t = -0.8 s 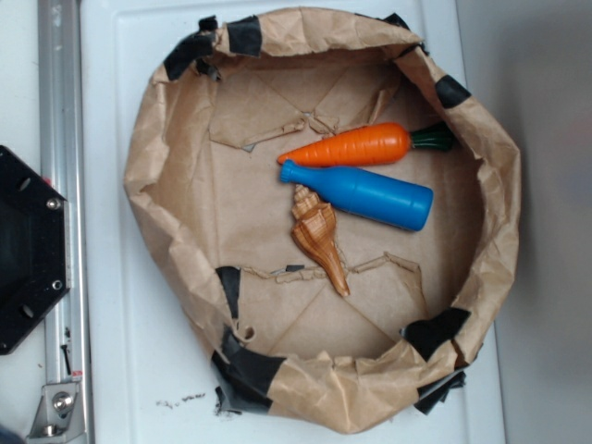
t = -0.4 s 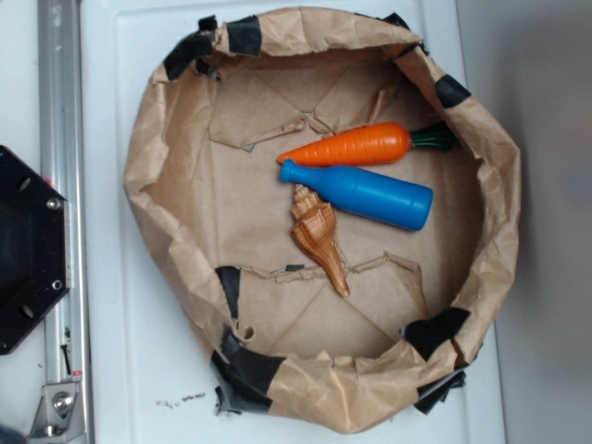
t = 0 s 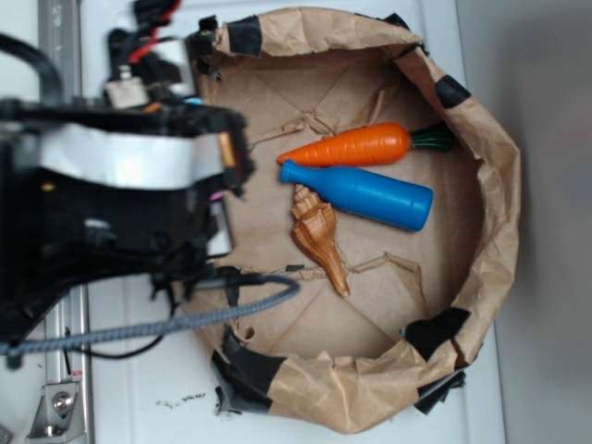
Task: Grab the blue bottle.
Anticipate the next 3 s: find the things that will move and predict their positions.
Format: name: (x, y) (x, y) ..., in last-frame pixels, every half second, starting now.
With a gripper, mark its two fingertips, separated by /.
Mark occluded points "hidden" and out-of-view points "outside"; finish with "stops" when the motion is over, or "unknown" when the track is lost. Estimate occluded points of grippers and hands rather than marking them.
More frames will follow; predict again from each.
blue plastic bottle: (364, 196) (367, 213) (370, 230) (372, 244) (353, 275) (361, 295) (394, 206)
orange toy carrot: (367, 145) (374, 166) (380, 187) (385, 205) (379, 235) hidden hidden
brown conch shell: (318, 237) (315, 240) (312, 243) (308, 247) hidden hidden hidden
black robot gripper: (194, 116)/(202, 259) (262, 137)/(257, 263) (329, 159)/(313, 267) (381, 178)/(357, 271) (358, 214)/(333, 295) (358, 250)/(335, 315) (387, 173)/(370, 243)

